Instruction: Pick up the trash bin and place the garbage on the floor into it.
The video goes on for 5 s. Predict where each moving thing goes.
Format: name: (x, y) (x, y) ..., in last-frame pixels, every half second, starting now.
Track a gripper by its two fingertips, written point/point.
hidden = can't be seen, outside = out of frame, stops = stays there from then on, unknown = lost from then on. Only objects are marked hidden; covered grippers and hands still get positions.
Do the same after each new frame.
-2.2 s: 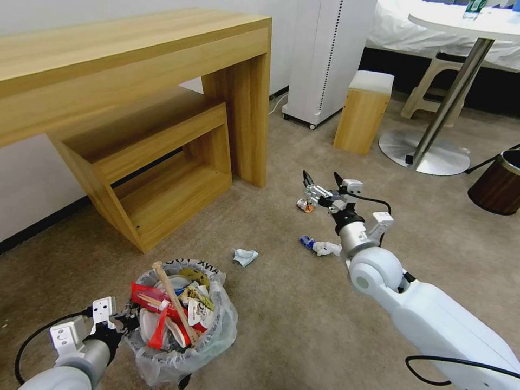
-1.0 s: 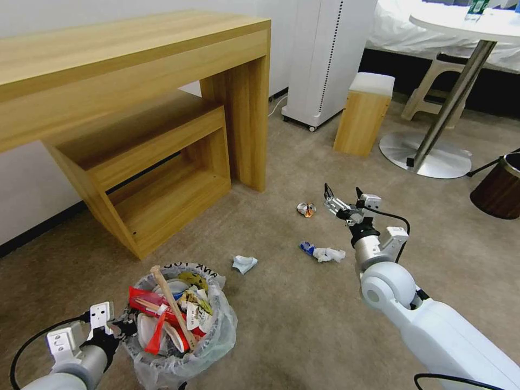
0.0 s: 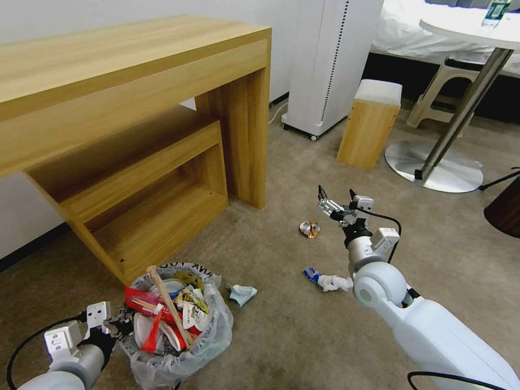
trash bin with plastic liner: (175, 323) (174, 326) (175, 327) (173, 323) (174, 321) (174, 323) (176, 320) (179, 318) (180, 317) stops
light blue face mask: (242, 294) (242, 299) (242, 299) (242, 299) (242, 299) (242, 299) (242, 299) (242, 300) (245, 301) (263, 266) (230, 232)
robot's right gripper: (351, 191)/(320, 187) (345, 188)/(315, 185) (313, 213)/(285, 208) (294, 243)/(266, 241) (289, 280)/(260, 280) (275, 288)/(248, 290) (270, 293)/(245, 296) (263, 297)/(249, 300) (255, 297)/(253, 297) (287, 261)/(287, 261) (246, 202)/(246, 202)

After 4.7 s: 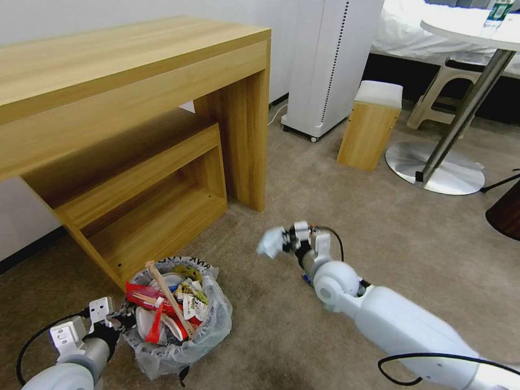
light blue face mask: (272, 242) (201, 226) (180, 258) (167, 280) (169, 284) (169, 285) (166, 289) (174, 292) (177, 295) stops
robot's right gripper: (284, 234)/(283, 234) (214, 207)/(214, 207) (188, 243)/(188, 243) (174, 265)/(174, 265) (181, 273)/(181, 273) (183, 275)/(177, 279) (192, 270)/(168, 286) (214, 266)/(188, 283) (195, 268)/(172, 284) (192, 263)/(170, 279) (211, 246)/(188, 261)

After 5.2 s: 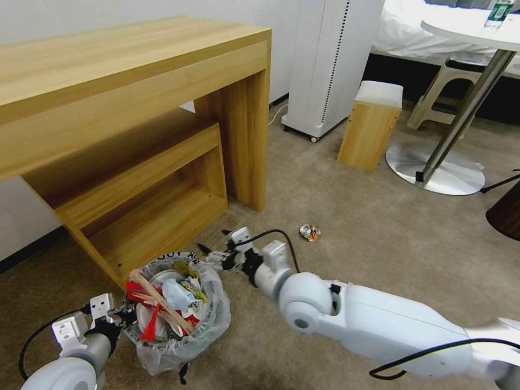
crumpled blue and white wrapper: (330, 285) (330, 285) (330, 285) (317, 281) (292, 277) (271, 274) (271, 275) (271, 286) (271, 299) stops
crushed orange can: (310, 232) hidden (310, 232) (296, 231) (268, 229) (245, 228) (245, 230) (244, 237) (243, 245) stops
robot's right gripper: (225, 232)/(200, 245) (284, 186)/(252, 192) (346, 184)/(313, 185) (366, 191)/(332, 189) (367, 195)/(333, 194) (362, 196)/(329, 196) (357, 196)/(324, 197) (353, 197)/(320, 198) (337, 209)/(306, 208) (315, 256)/(286, 257) (321, 287)/(296, 301)

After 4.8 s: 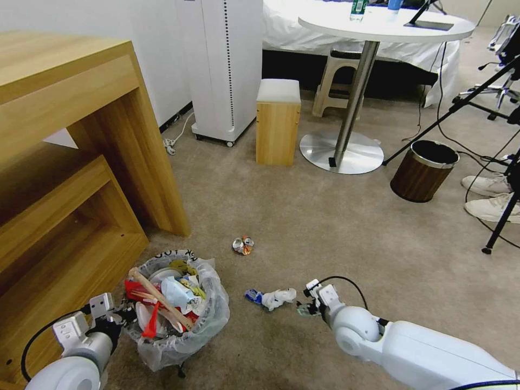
crumpled blue and white wrapper: (271, 299) (271, 299) (271, 299) (271, 299) (268, 299) (264, 295) (261, 281) (226, 248) (182, 255) (167, 269) (162, 277)
robot's left gripper: (132, 303)/(132, 303) (136, 301)/(136, 301) (136, 300)/(137, 300) (136, 301)/(136, 301) (137, 303)/(137, 303) (139, 301)/(139, 301) (135, 300)/(135, 300) (138, 298)/(139, 298) (142, 295)/(142, 295) stops
robot's right gripper: (316, 280)/(288, 285) (319, 275)/(304, 295) (295, 274)/(281, 299) (299, 281)/(286, 305) (294, 285)/(286, 301) (282, 295)/(281, 298) (280, 281)/(280, 281) (252, 238)/(252, 238) (207, 241)/(207, 241) (184, 253)/(184, 253) (183, 269)/(183, 269)

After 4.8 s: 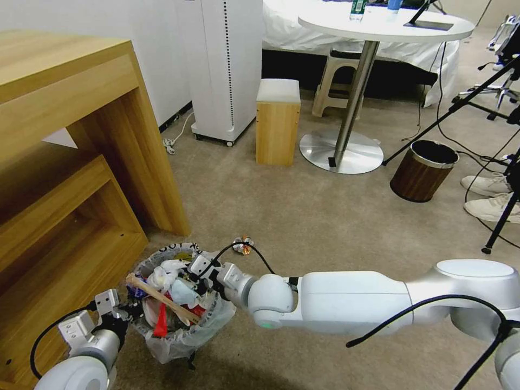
trash bin with plastic liner: (183, 302) (181, 303) (181, 306) (182, 307) (180, 308) (175, 310) (169, 313) (167, 315) (169, 317) (174, 319) (179, 320)
light blue face mask: (184, 293) (181, 297) (181, 299) (184, 302) (184, 304) (180, 305) (175, 307) (172, 308) (174, 310) (180, 312) (184, 314)
crumpled blue and white wrapper: (162, 277) (161, 278) (162, 278) (161, 281) (162, 283) (161, 284) (157, 285) (155, 286) (156, 287) (161, 288) (166, 289)
crushed orange can: (243, 245) (243, 245) (243, 245) (243, 245) (243, 245) (243, 245) (243, 245) (243, 245) (243, 248) (243, 255) (243, 265)
robot's left gripper: (141, 292)/(141, 292) (140, 294)/(140, 294) (139, 296)/(139, 296) (138, 298)/(139, 298) (138, 298)/(138, 298) (132, 302)/(132, 302) (129, 304)/(129, 304) (123, 304)/(123, 304) (130, 308)/(130, 308) (134, 308)/(134, 308) (136, 308)/(136, 308)
robot's right gripper: (183, 266)/(182, 266) (186, 269)/(182, 274) (196, 258)/(178, 281) (199, 250)/(175, 281) (175, 240)/(145, 272) (261, 183)/(230, 197) (352, 173)/(318, 178) (386, 189)/(350, 190) (382, 195)/(346, 196) (376, 197)/(341, 198) (372, 198)/(338, 199)

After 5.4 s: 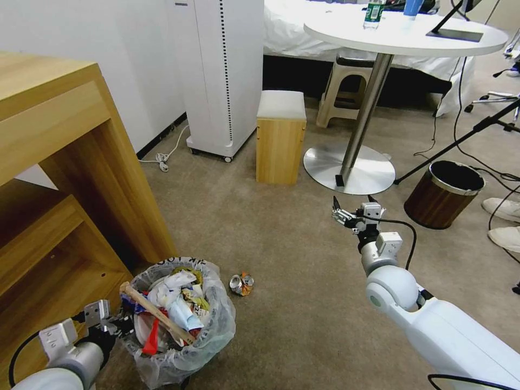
trash bin with plastic liner: (178, 321) (171, 325) (166, 329) (170, 327) (174, 321) (174, 323) (175, 320) stops
light blue face mask: (184, 314) (178, 316) (173, 320) (177, 319) (180, 313) (181, 314) (182, 313) stops
crumpled blue and white wrapper: (166, 289) (159, 292) (154, 297) (158, 295) (160, 290) (161, 292) (162, 289) stops
robot's left gripper: (135, 309)/(135, 309) (130, 312)/(130, 312) (122, 319)/(123, 319) (128, 318)/(129, 318) (131, 312)/(132, 312) (132, 314)/(132, 313) (132, 312)/(132, 312) stops
robot's right gripper: (370, 197)/(335, 198) (362, 192)/(328, 194) (349, 197)/(317, 199) (312, 242)/(284, 240) (287, 275)/(261, 282) (275, 269)/(253, 283) (268, 273)/(250, 288) (258, 275)/(239, 292) (262, 275)/(244, 292) (260, 272)/(244, 287) (256, 276)/(249, 283)

